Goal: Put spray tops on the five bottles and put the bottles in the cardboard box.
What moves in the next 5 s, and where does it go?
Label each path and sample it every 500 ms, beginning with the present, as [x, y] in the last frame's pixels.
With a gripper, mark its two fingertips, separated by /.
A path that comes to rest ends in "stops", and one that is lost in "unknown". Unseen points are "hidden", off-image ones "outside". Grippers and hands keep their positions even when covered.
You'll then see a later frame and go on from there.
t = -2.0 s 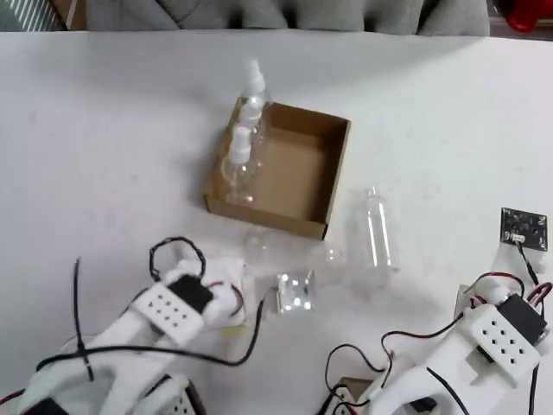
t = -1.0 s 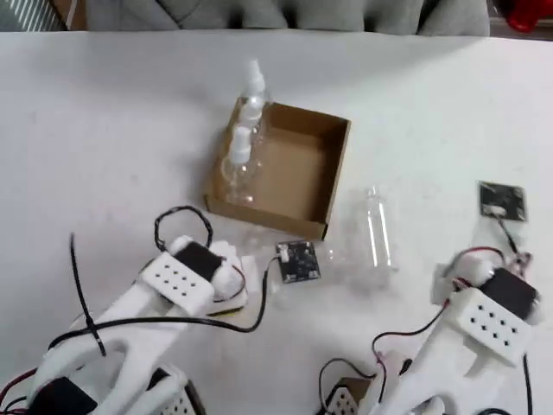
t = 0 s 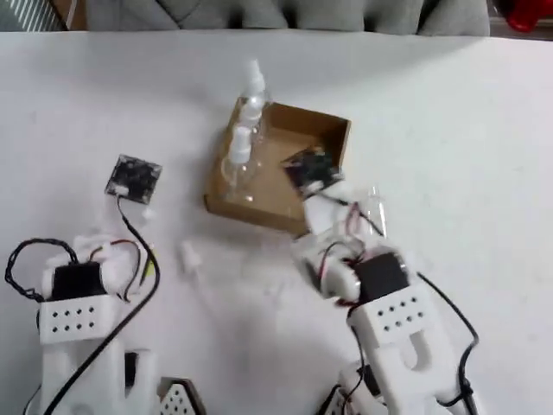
clear plastic bottle: [295, 253] [297, 254] [300, 256] [302, 257] [321, 259] [328, 260] [328, 260] [337, 251] [334, 252] [330, 256] [331, 258]
right gripper: [318, 266]/[335, 259] [315, 269]/[332, 260] [312, 272]/[329, 261] [308, 275]/[327, 263] [357, 282]/[374, 268] [371, 290]/[386, 276] [365, 286]/[380, 272] [367, 257]/[383, 244] [362, 230]/[382, 218] [355, 218]/[392, 209] [345, 228]/[385, 220]

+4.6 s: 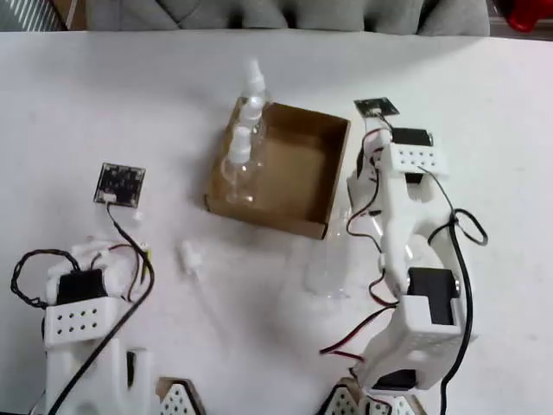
clear plastic bottle: [385, 232] hidden hidden hidden hidden [382, 243] [376, 245] [388, 235] stops
right gripper: [354, 216]/[395, 207] [343, 231]/[382, 223] [331, 246]/[370, 238] [332, 259]/[370, 252] [387, 265]/[424, 262] [442, 272]/[477, 272] [465, 273]/[499, 276] [467, 272]/[501, 278] [465, 273]/[500, 277] [464, 270]/[499, 272] [463, 268]/[497, 269]

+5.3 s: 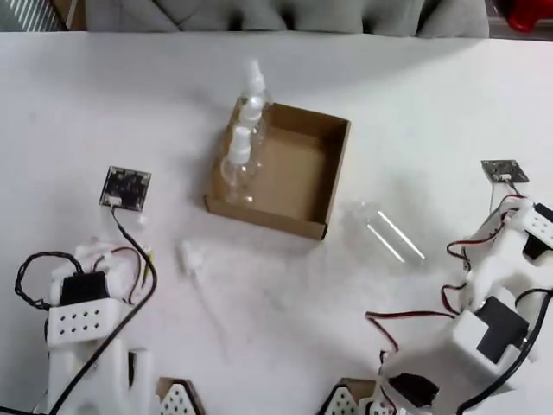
clear plastic bottle: hidden hidden hidden hidden hidden hidden [281, 183] [257, 209] [226, 241] [219, 246] [219, 246]
white spray top: hidden hidden hidden hidden hidden hidden hidden hidden [35, 129] [46, 76] [79, 98]
left gripper: [123, 264]/[142, 265] [123, 264]/[142, 265] [123, 264]/[142, 265] [123, 264]/[142, 265] [123, 264]/[142, 265] [123, 264]/[142, 265] [123, 264]/[142, 265] [80, 207]/[102, 200] [26, 136]/[52, 118] [33, 81]/[64, 64] [64, 101]/[97, 86]
right gripper: [462, 269]/[497, 268] [460, 271]/[494, 268] [463, 265]/[499, 266] [426, 228]/[466, 220] [377, 206]/[420, 191] [319, 194]/[364, 174] [261, 181]/[308, 157] [228, 210]/[269, 182] [200, 249]/[234, 217] [194, 257]/[226, 224] [194, 257]/[226, 224]

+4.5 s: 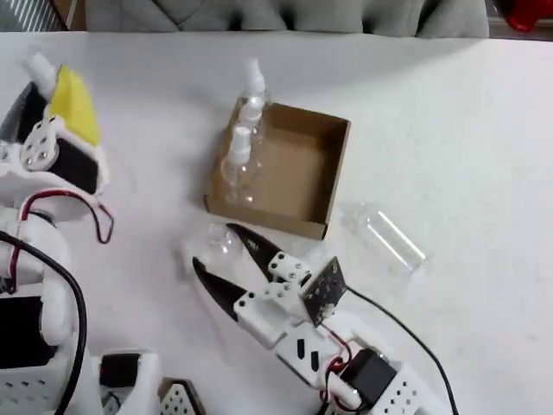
clear plastic bottle: [219, 246] [219, 246] [219, 246] [219, 246] [219, 247] [220, 247] [221, 247] [222, 247] [222, 247] [232, 237] [245, 223]
white spray top: [46, 76] [79, 98] [111, 119] [149, 146] [181, 171] [197, 187] [208, 202] [212, 214] [216, 227] [233, 214] [254, 194]
left gripper: [33, 81]/[64, 64] [64, 101]/[97, 86] [95, 122]/[129, 109] [135, 147]/[169, 140] [168, 171]/[202, 171] [185, 188]/[216, 190] [196, 202]/[226, 206] [200, 211]/[231, 217] [204, 220]/[236, 229] [197, 231]/[235, 250] [187, 242]/[234, 274]
right gripper: [194, 257]/[226, 224] [194, 257]/[226, 224] [194, 257]/[226, 224] [194, 257]/[226, 224] [194, 257]/[227, 224] [194, 259]/[228, 225] [194, 259]/[229, 225] [195, 259]/[230, 225] [196, 259]/[231, 226] [207, 244]/[245, 215] [219, 227]/[263, 201]

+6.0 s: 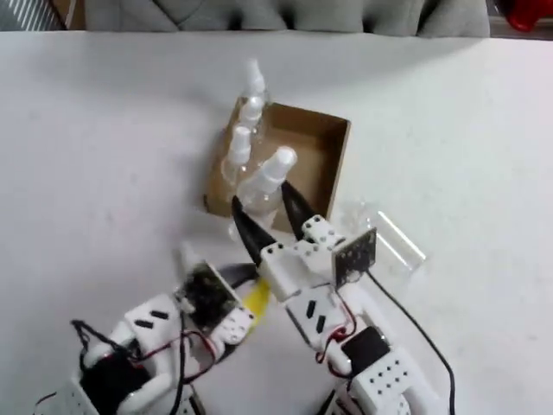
clear plastic bottle: [258, 199] [256, 203] [251, 216] [270, 201] [290, 187] [309, 172] [313, 141] [318, 122] stops
white spray top: [276, 169] [278, 177] [285, 204] [299, 190] [312, 176] [326, 162] [326, 123] [327, 100] [330, 99] hidden hidden
left gripper: [258, 268]/[267, 277] [264, 263]/[275, 272] [257, 247]/[270, 249] [226, 245]/[238, 247] [194, 242]/[205, 245] [162, 239]/[172, 243] [165, 247]/[176, 252] [168, 252]/[179, 257] stops
right gripper: [235, 195]/[283, 180] [234, 200]/[281, 184] [232, 214]/[278, 195] [250, 197]/[298, 182] [267, 180]/[317, 169] [284, 163]/[337, 156] [289, 134]/[337, 127] [296, 115]/[339, 109] stops

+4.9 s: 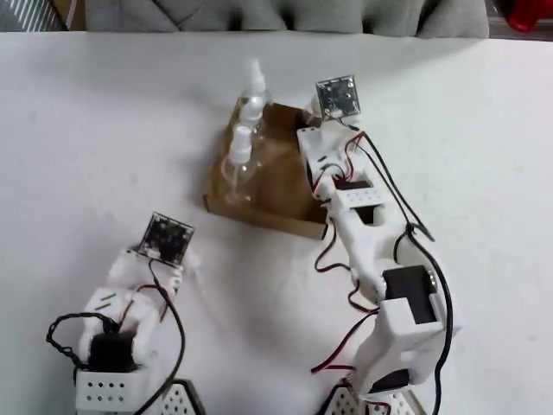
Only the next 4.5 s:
right gripper: [300, 116]/[340, 110] [297, 117]/[340, 110] [298, 119]/[353, 112] [295, 121]/[354, 112] [292, 121]/[354, 110] [296, 118]/[363, 105] [309, 144]/[381, 131] [335, 201]/[393, 182] [377, 241]/[405, 216] [373, 238]/[400, 214]

